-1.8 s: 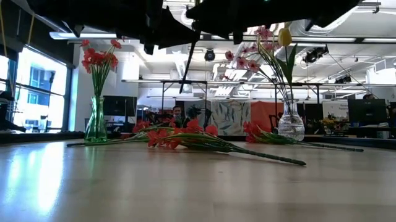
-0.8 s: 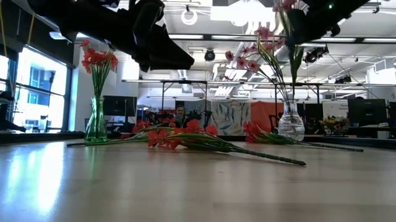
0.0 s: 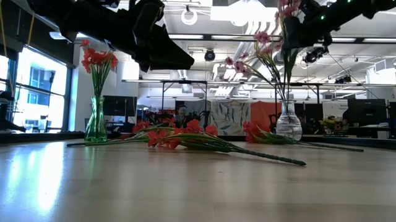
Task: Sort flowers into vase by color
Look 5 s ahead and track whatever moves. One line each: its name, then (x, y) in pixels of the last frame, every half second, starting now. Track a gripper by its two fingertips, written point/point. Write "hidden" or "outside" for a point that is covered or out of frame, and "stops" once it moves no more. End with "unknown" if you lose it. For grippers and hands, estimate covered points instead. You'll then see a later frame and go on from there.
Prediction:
pink flower bunch: (288, 39) (284, 58) (282, 65) stops
red flower bunch: (292, 138) (292, 138) (292, 138) (292, 138) (292, 138) (291, 138) (290, 139) (272, 111) (228, 43) (249, 9) (248, 9)
robot's left gripper: (190, 67)/(193, 63) (190, 66)/(193, 62) (190, 66)/(193, 62) (190, 66)/(193, 62) (188, 70)/(191, 65) (135, 97)/(138, 96) (142, 107)/(147, 107) (154, 106)/(158, 104) (171, 87)/(173, 86) (198, 21)/(199, 18) outside
robot's right gripper: (284, 48)/(284, 48) (285, 66)/(285, 66) (283, 70)/(291, 71) (300, 49)/(311, 52) (293, 54)/(298, 63) (297, 117)/(306, 119) (302, 142)/(312, 140) (288, 145)/(289, 145) (233, 67)/(233, 67) outside outside

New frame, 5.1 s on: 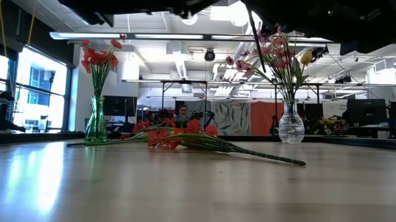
red flower bunch: (248, 9) (245, 21) hidden (108, 13) (99, 23) (102, 52) (102, 69) stops
red flower bunch: (215, 143) (215, 143) (215, 143) (215, 143) (215, 143) (215, 143) (215, 143) (215, 143) (215, 143) (215, 143) (229, 142)
robot's left gripper: outside outside (172, 29)/(172, 29) (103, 36)/(103, 36) (105, 43)/(105, 43) (106, 60)/(111, 59) (94, 58)/(103, 56) (100, 15)/(104, 6) (138, 38)/(138, 27) (173, 88)/(178, 85) (165, 89)/(170, 88)
robot's right gripper: outside (236, 13)/(236, 13) (234, 57)/(234, 61) (233, 63)/(232, 66) (233, 61)/(232, 65) (233, 61)/(232, 65) (233, 61)/(232, 65) (236, 77)/(235, 79) (244, 93)/(241, 96) (226, 139)/(232, 140) (254, 156)/(254, 156)

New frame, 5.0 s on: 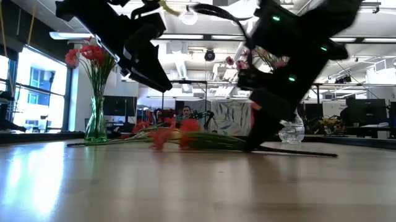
red flower bunch: (229, 142) (254, 52) (262, 3) (259, 2) (256, 1) (260, 3) (202, 6) (123, 16) (98, 22) (104, 41) (107, 50)
robot's left gripper: (165, 89)/(170, 88) (168, 82)/(172, 78) (226, 19)/(229, 11) outside outside outside (208, 15)/(208, 15) (112, 37)/(112, 37) (90, 45)/(90, 45) (98, 57)/(98, 57) (104, 61)/(104, 61)
robot's right gripper: (254, 156)/(254, 156) (263, 69)/(263, 69) outside outside outside outside outside outside/(251, 9) stops

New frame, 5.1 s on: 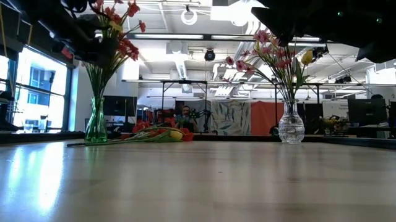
red flower bunch: (108, 51) (106, 61) (105, 68) stops
yellow tulip: (147, 138) (147, 138) (147, 138) (147, 138) (147, 138) (147, 138) (158, 126) (172, 112) (186, 93) (204, 52) (216, 28)
robot's left gripper: (105, 64)/(105, 64) (104, 76)/(109, 76) (97, 65)/(104, 63) (87, 40)/(91, 36) (83, 0)/outside (122, 83)/(125, 80) (126, 134)/(133, 135) (132, 147)/(134, 147) (179, 83)/(179, 83) (212, 37)/(212, 37) (212, 39)/(212, 38)
robot's right gripper: outside/(251, 10) outside/(251, 10) outside/(251, 10) (254, 0)/(250, 13) (260, 42)/(257, 50) (271, 51)/(267, 59) (270, 51)/(266, 59) (269, 52)/(266, 60) (261, 92)/(257, 96) (233, 5)/(230, 17) (224, 11)/(225, 17)

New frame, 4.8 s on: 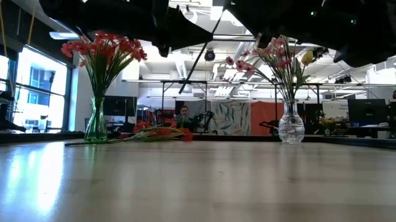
yellow tulip: (215, 28) (217, 28) (222, 30) (275, 24) (292, 41) (289, 60) (285, 72) (285, 83) (287, 86) stops
robot's left gripper: (212, 38)/(212, 38) (212, 39)/(212, 39) (210, 45)/(211, 45) (201, 66)/(204, 63) (201, 66)/(204, 64) (201, 66)/(204, 64) (201, 66)/(204, 63) (202, 65)/(205, 63) (201, 66)/(204, 63) (160, 69)/(162, 67) (97, 130)/(105, 133)
robot's right gripper: outside/(227, 7) (225, 7)/(225, 14) (230, 8)/(230, 9) (285, 20)/(285, 20) (289, 37)/(289, 37) (286, 33)/(286, 33) (286, 57)/(286, 57) (284, 84)/(286, 84) (285, 63)/(294, 66) (273, 37)/(276, 47) (256, 65)/(257, 78)

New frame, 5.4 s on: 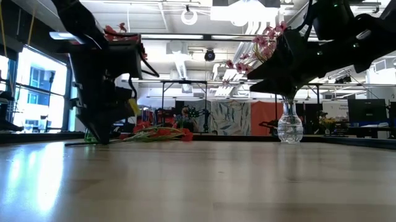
red flower bunch: (139, 135) (167, 118) (223, 135) (235, 140) (235, 139) (218, 127) (199, 64) (201, 43) (201, 43) (196, 37) (193, 34)
robot's left gripper: (96, 144)/(101, 147) (117, 124)/(117, 124) (169, 30)/(169, 30) (166, 108)/(167, 108) (181, 156)/(184, 159) (172, 151)/(172, 151) (175, 80)/(175, 80) (178, 68)/(178, 68) (178, 64)/(178, 64) (180, 55)/(180, 55) (176, 73)/(177, 73)
robot's right gripper: (247, 77)/(250, 88) (244, 105)/(243, 115) (175, 94)/(179, 103) (233, 86)/(236, 92) (253, 85)/(255, 92) (271, 121)/(261, 128) (227, 121)/(225, 126) (187, 40)/(190, 57) (186, 55)/(187, 68) (176, 36)/(177, 50) (173, 37)/(173, 41)

